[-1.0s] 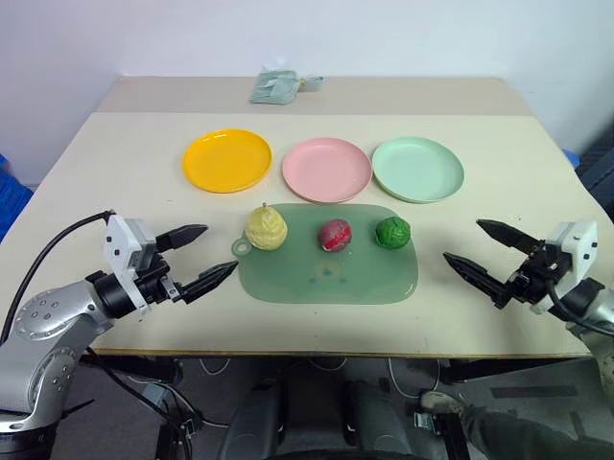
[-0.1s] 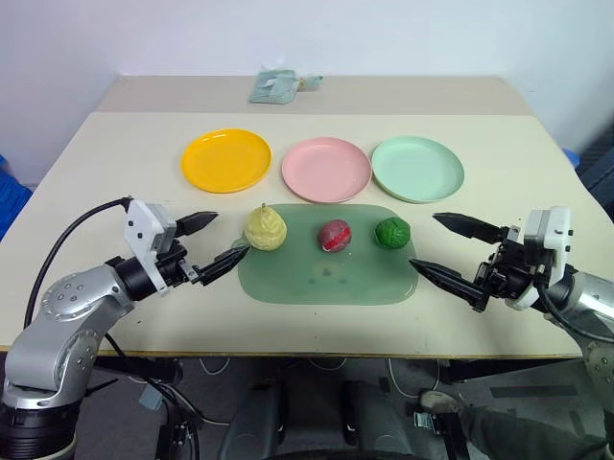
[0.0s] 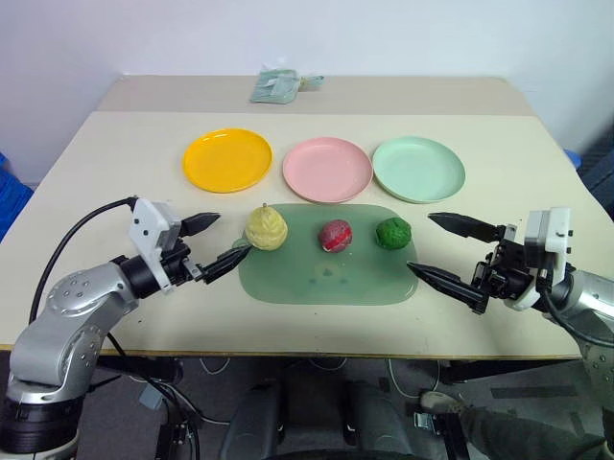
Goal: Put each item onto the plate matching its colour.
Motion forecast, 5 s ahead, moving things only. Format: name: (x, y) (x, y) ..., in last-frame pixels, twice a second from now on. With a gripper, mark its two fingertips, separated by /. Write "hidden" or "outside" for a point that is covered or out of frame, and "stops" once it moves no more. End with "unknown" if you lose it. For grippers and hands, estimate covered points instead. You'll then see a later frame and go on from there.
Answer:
yellow pear: (266, 228) (269, 228) (272, 228) hidden hidden (194, 163) (195, 163) (197, 163) (198, 163) (192, 165) (182, 166)
red fruit: (335, 235) (335, 235) (335, 235) (332, 234) (330, 234) (328, 234) (329, 234) (330, 235) (330, 235) (296, 176) (300, 153)
green lime: (392, 233) (393, 233) (394, 233) (391, 231) (388, 230) (386, 229) (387, 229) (389, 229) (390, 229) (385, 228) (377, 227)
left gripper: (221, 216)/(253, 244) (248, 208)/(276, 229) (272, 201)/(292, 214) (252, 174)/(278, 186) (232, 147)/(264, 158) (229, 160)/(261, 179) (227, 203)/(251, 235) (226, 246)/(241, 291) (227, 269)/(239, 323) (229, 261)/(245, 312) (233, 250)/(255, 300)
right gripper: (428, 216)/(406, 263) (419, 219)/(401, 271) (413, 222)/(397, 278) (399, 208)/(381, 261) (385, 194)/(364, 244) (365, 186)/(343, 232) (345, 196)/(333, 241) (325, 206)/(322, 250) (316, 215)/(317, 253) (290, 158)/(284, 192) (293, 139)/(273, 146)

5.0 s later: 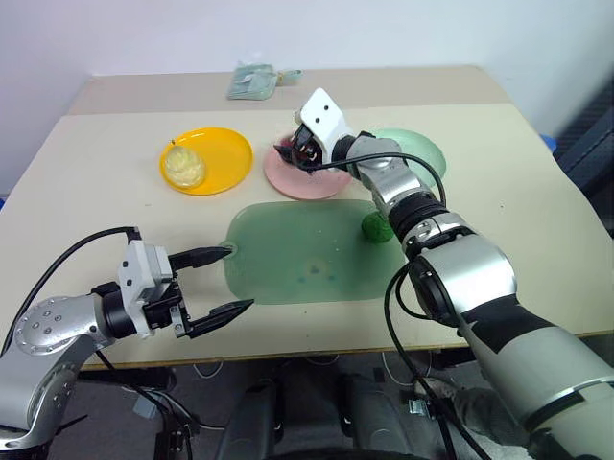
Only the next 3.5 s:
yellow pear: (182, 166) (187, 165) (194, 165) (204, 163) (200, 163) (196, 164) (191, 165) (208, 162)
red fruit: (300, 153) (302, 173) (310, 178) (319, 179) (316, 179) (312, 179) (308, 179) (323, 179)
green lime: (377, 227) (380, 228) (385, 228) (393, 229) (390, 230) (388, 158) (408, 177) (416, 181)
left gripper: (233, 250)/(255, 300) (268, 224)/(289, 268) (314, 195)/(332, 234) (238, 258)/(244, 309) (231, 259)/(246, 312) (228, 234)/(250, 285) (202, 204)/(245, 239) (176, 222)/(222, 245)
right gripper: (293, 139)/(273, 146) (363, 146)/(338, 170) (448, 155)/(417, 193) (389, 191)/(363, 219) (385, 214)/(363, 236) (391, 148)/(366, 161) (405, 166)/(385, 163) (436, 202)/(407, 225)

